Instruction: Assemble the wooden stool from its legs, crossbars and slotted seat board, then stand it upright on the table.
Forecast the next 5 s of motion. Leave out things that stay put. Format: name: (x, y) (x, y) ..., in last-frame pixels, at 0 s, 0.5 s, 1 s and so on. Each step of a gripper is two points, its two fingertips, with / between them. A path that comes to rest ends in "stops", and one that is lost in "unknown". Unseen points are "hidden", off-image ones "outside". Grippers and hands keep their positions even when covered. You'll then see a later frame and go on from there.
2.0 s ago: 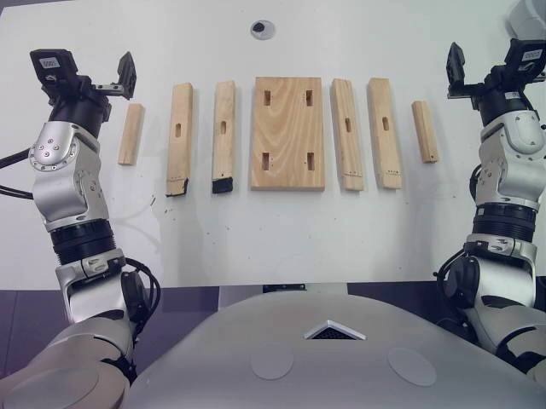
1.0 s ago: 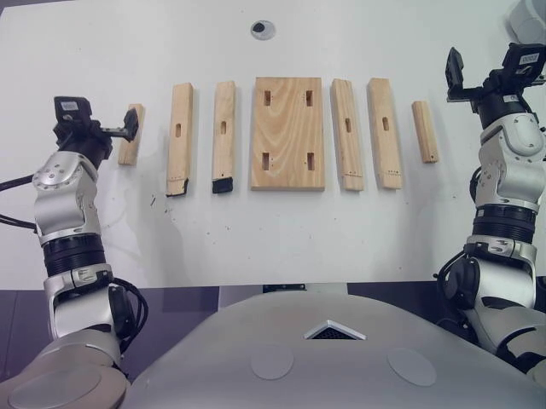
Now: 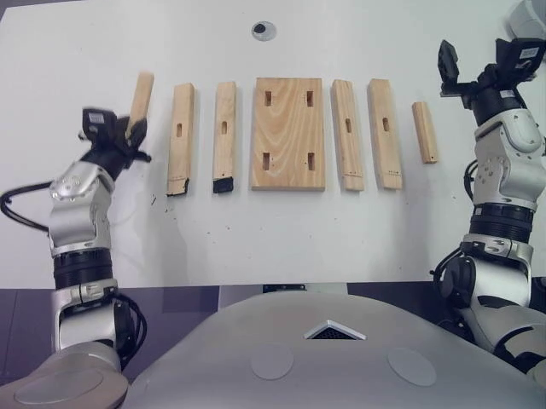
short wooden crossbar: (139, 107) hidden hidden hidden hidden (381, 90) (381, 92) (381, 96) (378, 101) stops
slotted wooden leg: (347, 134) (347, 134) (347, 134) (347, 134) (347, 134) (347, 134) (347, 134) (349, 134) (354, 135) (361, 135) (361, 135)
left gripper: (125, 117)/(145, 119) (241, 0)/(271, 0) (254, 0)/(286, 0) (268, 0)/(301, 0) (259, 0)/(295, 0) (161, 0)/(207, 0) (144, 0)/(194, 0) (148, 0)/(200, 0) (151, 0)/(203, 0) (154, 0)/(204, 0) (156, 0)/(205, 1)
right gripper: (444, 39)/(499, 38) outside outside outside outside (389, 63)/(407, 72) (390, 66)/(408, 75) (390, 72)/(407, 80) (384, 79)/(400, 86) (372, 86)/(390, 89) (368, 111)/(389, 110)

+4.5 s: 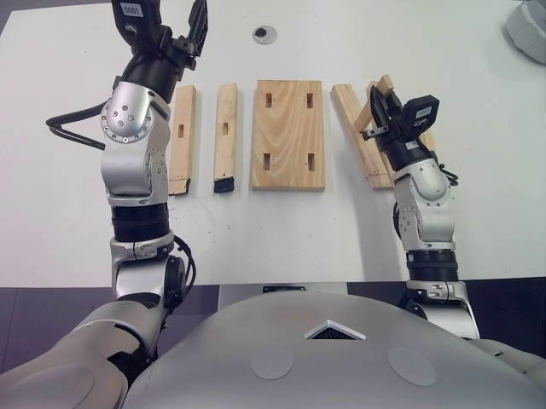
short wooden crossbar: (374, 103) (374, 102) (375, 102) (375, 82) (373, 4) hidden hidden hidden (252, 93) (257, 109) (270, 121)
slotted wooden leg: (361, 135) (361, 135) (361, 134) (363, 112) (359, 21) (323, 15) (297, 26) (252, 55) (207, 84) (196, 105) (209, 111)
left gripper: (154, 0)/(204, 0) (156, 0)/(205, 1) (158, 0)/(206, 1) (169, 0)/(217, 1) (204, 0)/(256, 0) (200, 0)/(253, 0) (197, 5)/(242, 4) (181, 30)/(217, 25) (165, 56)/(191, 45) (171, 76)/(192, 65) (188, 84)/(208, 74)
right gripper: (372, 86)/(390, 89) (368, 111)/(389, 110) (364, 137)/(387, 131) (362, 139)/(389, 129) (356, 62)/(390, 44) (313, 39)/(349, 8) (309, 65)/(340, 30) (316, 112)/(345, 77) (324, 158)/(349, 124) (323, 177)/(345, 143) (329, 177)/(350, 141)

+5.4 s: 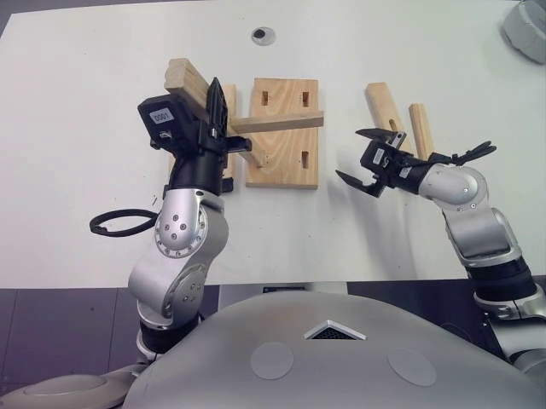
short wooden crossbar: (276, 122) (288, 127) (293, 123) stops
slotted wooden leg: (216, 114) (233, 111) (237, 105) (235, 104) stops
left gripper: (197, 87)/(216, 77) (211, 80)/(238, 78) (216, 72)/(245, 72) (191, 93)/(227, 94) (165, 115)/(209, 117) (187, 142)/(219, 144) (205, 164)/(226, 166) outside outside outside outside
right gripper: (335, 170)/(355, 132) (332, 169)/(353, 130) (331, 168)/(352, 130) (348, 142)/(379, 108) (366, 116)/(406, 85) (363, 115)/(401, 85) (360, 115)/(398, 84) outside outside outside outside

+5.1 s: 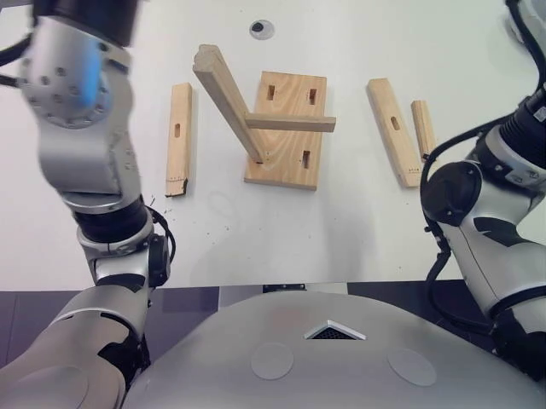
short wooden crossbar: (291, 123) (291, 123) (301, 124) (336, 124) (351, 121) (354, 119) (354, 117) (360, 117) (360, 119) (352, 121) (327, 160)
slotted wooden leg: (233, 103) (233, 103) (244, 107) (280, 119) (298, 123) (302, 123) (305, 122) (314, 123) (315, 126) (308, 127) (277, 173)
slotted wooden seat board: (288, 131) (288, 131) (293, 132) (309, 133) (315, 133) (316, 133) (316, 132) (318, 132) (317, 131) (311, 130) (290, 155)
wooden leg with black tip: hidden (440, 54) (412, 87) (410, 101) (417, 96) (412, 94) (408, 89) (415, 89) (415, 88) (407, 89) (388, 125)
left gripper: outside (165, 109)/(211, 125) (221, 146)/(255, 170) (247, 138)/(282, 163) (226, 113)/(267, 137) (206, 52)/(257, 80) (205, 0)/(263, 23) (213, 0)/(274, 10) (216, 0)/(277, 13) (217, 0)/(278, 15) (146, 0)/(217, 20)
right gripper: outside (477, 13)/(491, 26) (446, 49)/(460, 60) (439, 62)/(456, 71) (436, 60)/(461, 66) (424, 60)/(454, 62) (409, 64)/(441, 63) (398, 78)/(433, 77) (388, 78)/(428, 77) (386, 84)/(424, 82) (360, 133)/(395, 122)

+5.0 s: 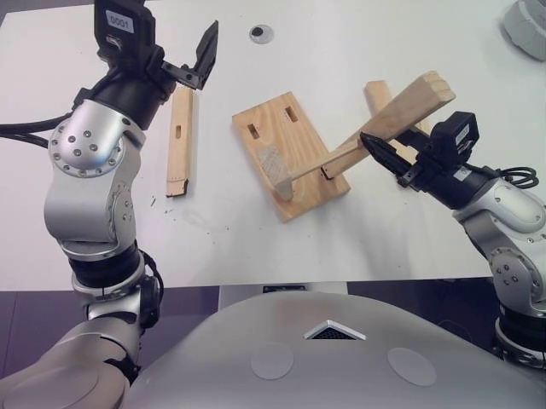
short wooden crossbar: (327, 160) (333, 157) (337, 155) (327, 158) (318, 160) (297, 145) (268, 118) (250, 101) (253, 101) (305, 60) (307, 61)
slotted wooden leg: (277, 173) (289, 173) (293, 172) (277, 156) (260, 141) (243, 133) (227, 132) (216, 130) (220, 129) (353, 56) (355, 57)
slotted wooden seat board: (290, 155) (293, 155) (296, 153) (303, 153) (310, 152) (310, 154) (304, 158) (299, 161) (302, 162) (298, 152) (298, 152)
wooden leg with black tip: (388, 125) (393, 120) (397, 119) (391, 139) (385, 159) (351, 135) (298, 81) (265, 49) (270, 49) (258, 50) (260, 51)
left gripper: (146, 0)/(217, 20) (167, 94)/(214, 125) (246, 137)/(268, 174) (245, 145)/(266, 182) (244, 153)/(265, 190) (235, 138)/(257, 174) (221, 109)/(244, 143) (190, 66)/(224, 96) (224, 143)/(247, 181) (241, 90)/(264, 126) (229, 120)/(245, 160)
right gripper: (360, 133)/(395, 122) outside (364, 160)/(377, 147) (363, 126)/(377, 113) (362, 92)/(376, 79) (362, 105)/(373, 91) (362, 150)/(369, 135) (393, 112)/(403, 93) (349, 131)/(355, 115) (334, 167)/(337, 150) (371, 113)/(384, 98)

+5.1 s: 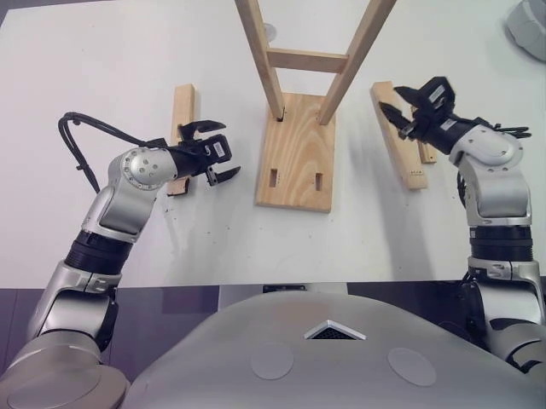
short wooden crossbar: (425, 132) (425, 132) (418, 132) (421, 130) hidden hidden hidden hidden (68, 14) (126, 89) (141, 107)
left gripper: (226, 126)/(241, 167) (253, 146)/(264, 188) (235, 103)/(257, 148) (235, 95)/(261, 139) outside outside outside outside (34, 0)/(48, 0) (111, 82)/(122, 73) (124, 101)/(134, 92)
right gripper: (379, 102)/(393, 88) (428, 118)/(446, 112) (417, 128)/(448, 123) (414, 135)/(432, 130) outside outside outside outside outside (534, 25)/(543, 31) (496, 61)/(529, 68)

